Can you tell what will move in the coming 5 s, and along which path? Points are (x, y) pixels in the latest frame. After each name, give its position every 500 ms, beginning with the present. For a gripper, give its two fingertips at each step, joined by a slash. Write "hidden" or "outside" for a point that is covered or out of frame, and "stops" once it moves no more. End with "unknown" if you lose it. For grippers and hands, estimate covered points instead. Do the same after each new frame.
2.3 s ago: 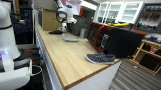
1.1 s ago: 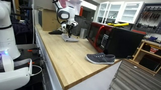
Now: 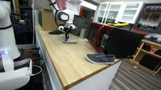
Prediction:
gripper: (66, 42)/(66, 42) (65, 44)/(65, 44) (68, 40)/(68, 40) (65, 35)/(64, 33) (62, 35)/(59, 33) (63, 36)/(57, 36) (64, 35)/(58, 37) (64, 36)/(58, 39) (65, 38)/(60, 40) (64, 38)/(62, 39) (65, 36)/(64, 37)

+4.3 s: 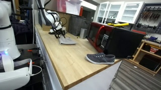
grey cloth: (67, 40) (67, 39) (68, 38) (68, 37) (67, 38) (68, 37) (70, 36) (69, 38) (69, 38) stops
gripper: (65, 38)/(61, 39) (64, 38)/(63, 38) (66, 34)/(66, 34) (70, 30)/(69, 30) (68, 34)/(68, 34) (68, 33)/(68, 33) (71, 32)/(71, 32) (72, 38)/(71, 37) (71, 32)/(71, 31) (67, 34)/(67, 33) (63, 38)/(63, 35)

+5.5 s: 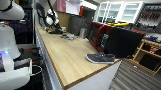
gripper: (61, 34)/(60, 29) (62, 31)/(63, 27) (65, 28)/(66, 24) (68, 30)/(70, 25) (69, 32)/(71, 30) (69, 31)/(69, 31) (69, 33)/(69, 33) (66, 36)/(66, 36) (65, 39)/(65, 39) (65, 39)/(65, 39) (66, 34)/(66, 34)

